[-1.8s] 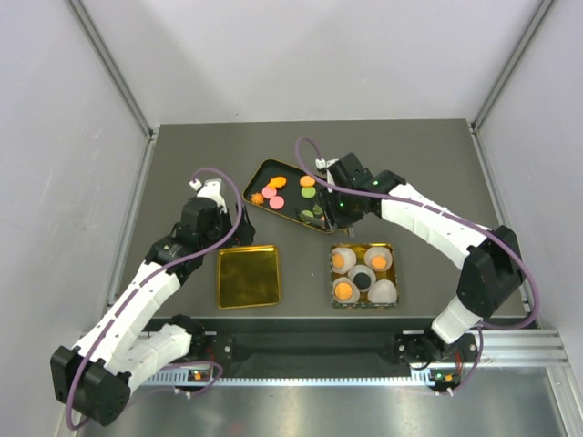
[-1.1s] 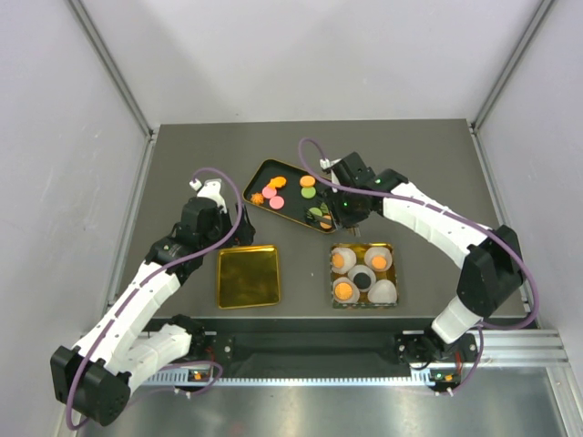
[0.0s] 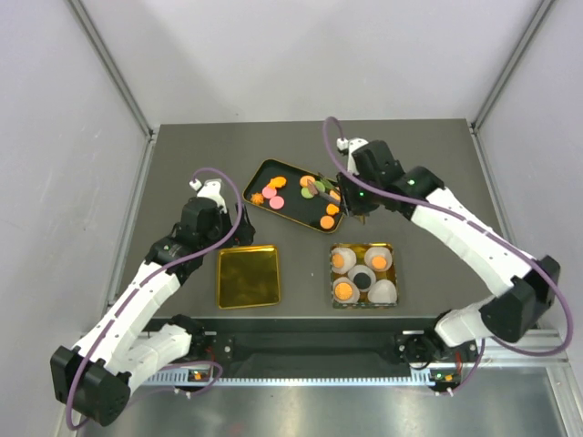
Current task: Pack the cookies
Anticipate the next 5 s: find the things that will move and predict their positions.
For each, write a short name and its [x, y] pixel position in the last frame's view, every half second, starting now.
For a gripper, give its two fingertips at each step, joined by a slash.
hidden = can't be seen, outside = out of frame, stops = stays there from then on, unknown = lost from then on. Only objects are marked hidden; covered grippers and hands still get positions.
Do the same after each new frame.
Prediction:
green round cookie: [318, 188] [358, 229] [377, 262] [378, 269] [382, 271] [384, 271] [381, 276] stops
metal tongs: [338, 198] [379, 245] [401, 282] [402, 289] [405, 292] [406, 293] [404, 300] stops
robot's left gripper: [223, 232]/[253, 230] [222, 231]/[253, 229] [223, 232]/[254, 229] [224, 232]/[254, 230] [224, 232]/[254, 230] [225, 232]/[255, 230] [225, 232]/[255, 230] [225, 232]/[255, 230] [226, 232]/[256, 231] [233, 234]/[262, 234] [282, 240]/[308, 243]
robot's right gripper: [344, 208]/[352, 205] [399, 260]/[408, 258] [407, 293]/[416, 291] [408, 302]/[416, 302] [410, 304]/[418, 304] [409, 305]/[417, 306] [408, 309]/[415, 311] [407, 311]/[415, 313] [407, 312]/[414, 314] [406, 308]/[414, 310] [406, 308]/[414, 309]

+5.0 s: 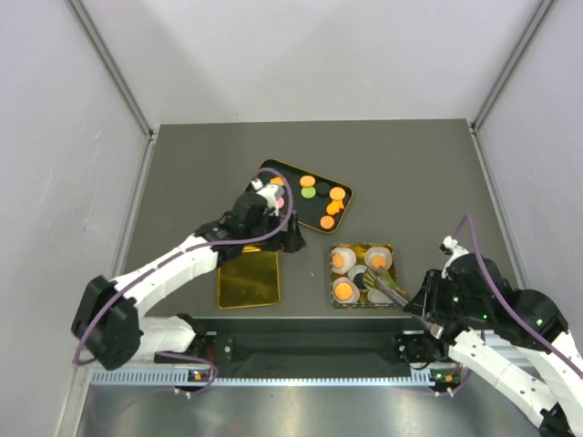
metal tongs: [402, 300] [403, 299] [404, 299] [404, 299] [404, 299] [404, 299] [404, 299] [404, 298] [404, 298] [406, 294] [401, 254]
square cookie tin with paper cups: [363, 276] [363, 276] [363, 275] [361, 271] [357, 268] stops
robot's left gripper: [278, 241]/[304, 243] [308, 239]/[333, 243] [317, 241]/[336, 245] [322, 238]/[334, 241] [318, 236]/[330, 239] [316, 235]/[327, 237] [314, 235]/[327, 237] [315, 235]/[331, 238] [317, 233]/[334, 237] [316, 232]/[335, 235] [308, 218]/[329, 221]
robot's right gripper: [406, 308]/[414, 309] [406, 307]/[414, 308] [406, 306]/[415, 308] [407, 306]/[415, 308] [406, 307]/[415, 308] [406, 307]/[415, 308] [406, 306]/[415, 307] [406, 306]/[416, 307] [406, 305]/[417, 306] [406, 305]/[418, 306] [401, 261]/[419, 261]

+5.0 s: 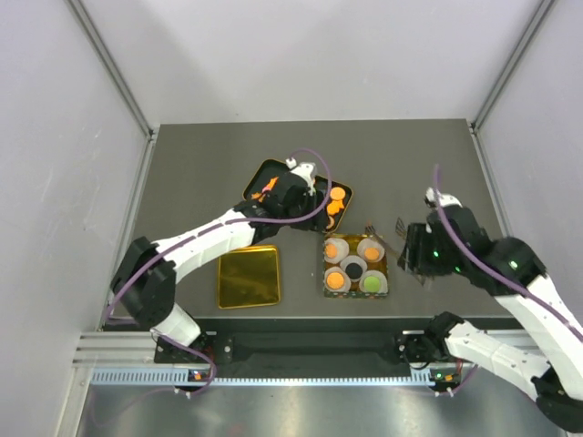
metal tongs: [401, 251] [403, 211] [404, 195] stops
Santa tin lid with gold inside: [248, 277] [248, 277] [248, 277] [248, 277] [248, 277] [248, 277] [252, 269] [258, 262] [267, 251] [281, 243] [297, 223]
robot's left gripper: [308, 218]/[328, 221] [286, 214]/[309, 216] [270, 239]/[298, 239] [242, 240]/[268, 234] [209, 263]/[226, 251] [210, 272]/[221, 263] [217, 269]/[220, 266] [222, 267]/[222, 267] [231, 247]/[231, 247] [246, 239]/[246, 239] [255, 226]/[277, 223]
robot's right gripper: [401, 261]/[419, 261] [406, 188]/[420, 193] [396, 198]/[416, 206] [390, 190]/[412, 197] [331, 206]/[354, 204] [324, 212]/[347, 209] [324, 212]/[346, 209] [323, 214]/[346, 210] [302, 230]/[322, 224] [287, 235]/[300, 232] [297, 222]/[298, 222]

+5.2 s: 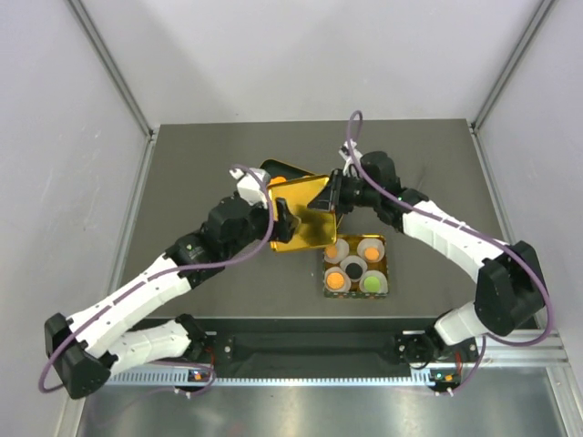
Santa tin lid with gold inside: [302, 213] [309, 204] [313, 205] [315, 205] [317, 204] [315, 198] [299, 160] [343, 224] [359, 245] [365, 256] [360, 259]
robot's left gripper: [272, 213]/[298, 219] [310, 230]/[334, 255] [310, 223]/[329, 244] [326, 227]/[330, 238] [325, 217]/[328, 223] [322, 210]/[324, 212] [303, 178]/[307, 180] [341, 220]/[344, 220] [356, 244]/[358, 243] [360, 248]/[361, 247] [353, 250]/[354, 249]
robot's right gripper: [309, 206]/[310, 206] [318, 197]/[319, 198] [322, 197]/[323, 198] [323, 197]/[325, 198] [325, 198]/[327, 199] [324, 196]/[334, 198] [372, 160]/[397, 161] [374, 191]/[400, 197] [377, 221]/[403, 227] [375, 235]/[400, 240] [371, 244]/[395, 248]

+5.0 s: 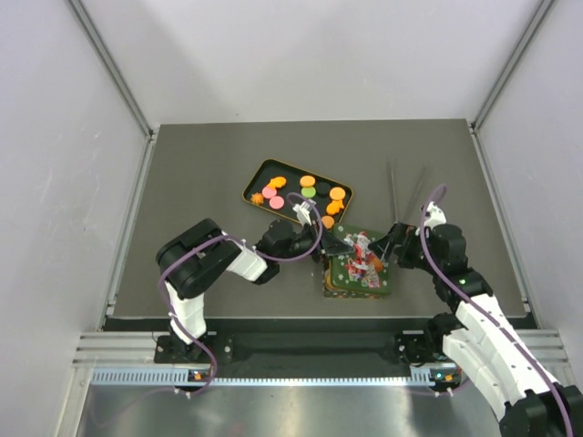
robot's left gripper: [353, 250]/[355, 248] [347, 248]/[349, 245] [343, 247]/[346, 244] [337, 244]/[341, 239] [329, 247]/[333, 242] [320, 246]/[325, 241] [314, 250]/[321, 245] [315, 258]/[325, 255] [318, 260]/[328, 258] stops
robot's right gripper: [370, 245]/[394, 249] [367, 248]/[390, 252] [366, 249]/[389, 254] [368, 251]/[386, 255] [369, 252]/[384, 256] [370, 251]/[384, 255] [370, 252]/[384, 256] [369, 251]/[383, 255] [365, 251]/[380, 254] [360, 250]/[381, 252] [358, 250]/[382, 251]

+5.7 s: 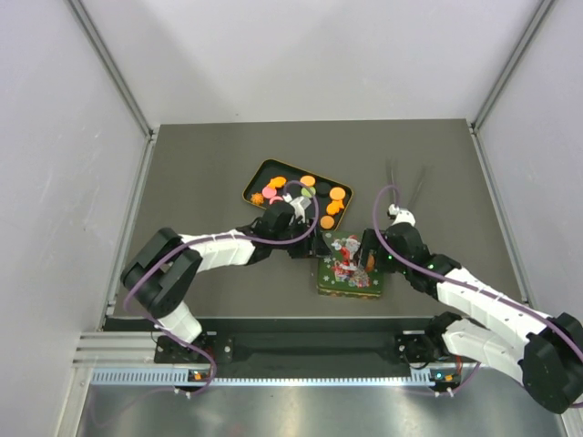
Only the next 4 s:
robot's left gripper: [319, 255]/[332, 253] [310, 258]/[326, 256] [305, 280]/[319, 278] [310, 286]/[323, 282] [313, 286]/[323, 283] [318, 288]/[325, 286] [318, 288]/[326, 286] [316, 285]/[326, 283] [311, 251]/[328, 252]
robot's right gripper: [355, 256]/[383, 259] [353, 258]/[381, 260] [352, 257]/[379, 260] [351, 257]/[378, 259] [350, 257]/[377, 259] [351, 256]/[379, 259] [352, 255]/[378, 258] [354, 252]/[382, 254] [370, 224]/[398, 227]

